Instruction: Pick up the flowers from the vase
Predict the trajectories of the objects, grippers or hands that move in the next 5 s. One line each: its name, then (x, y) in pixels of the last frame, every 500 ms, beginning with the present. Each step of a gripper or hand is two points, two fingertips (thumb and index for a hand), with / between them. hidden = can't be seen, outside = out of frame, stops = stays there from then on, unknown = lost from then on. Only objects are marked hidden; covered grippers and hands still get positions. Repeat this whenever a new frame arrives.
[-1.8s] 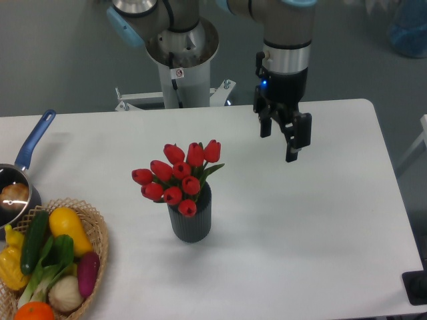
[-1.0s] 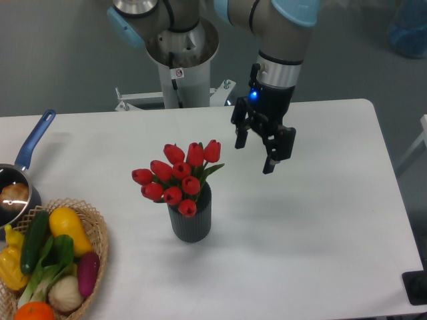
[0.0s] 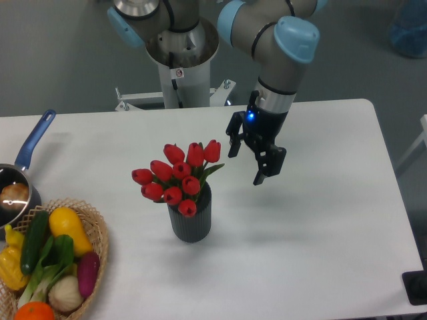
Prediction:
gripper: (257, 182)/(234, 157) (240, 189)/(218, 163) (244, 183)/(219, 155) (231, 188)/(203, 160) (209, 191)/(183, 161) (203, 193)/(178, 162) (202, 196)/(178, 165) (199, 200)/(176, 168) (198, 199)/(175, 168) (197, 199)/(173, 167) (194, 199)/(171, 167)

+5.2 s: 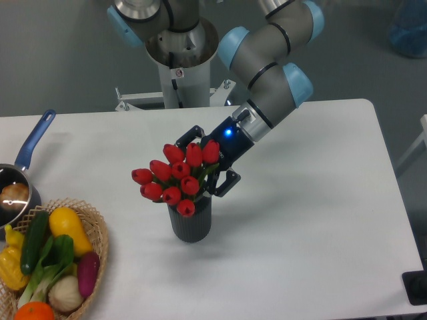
red tulip bouquet: (179, 180) (174, 177) (172, 176) (170, 175) (168, 178) (169, 180) (171, 177) (175, 169) (179, 157) (183, 144) (192, 133)
gripper: (192, 199)/(171, 170) (189, 196)/(173, 175) (188, 196)/(172, 175) (185, 194)/(172, 177) (183, 194)/(169, 176) (183, 191)/(171, 176) (182, 187)/(173, 176) (189, 180)/(179, 169) (189, 167)/(178, 155) (187, 160)/(175, 148) (196, 154)/(184, 141)

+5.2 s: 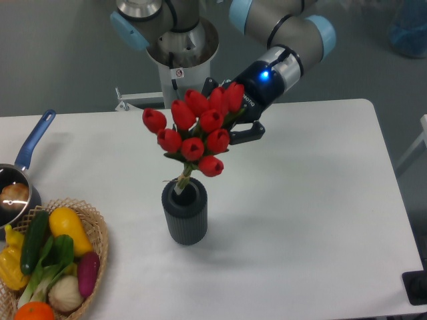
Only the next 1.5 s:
red tulip bouquet: (196, 129) (209, 114) (222, 105) (229, 110)
human hand: outside outside (128, 319)/(109, 307) (140, 319)/(124, 310)
gripper: (205, 146)/(192, 133) (214, 129)/(201, 116) (227, 119)/(214, 106) (232, 127)/(218, 115)

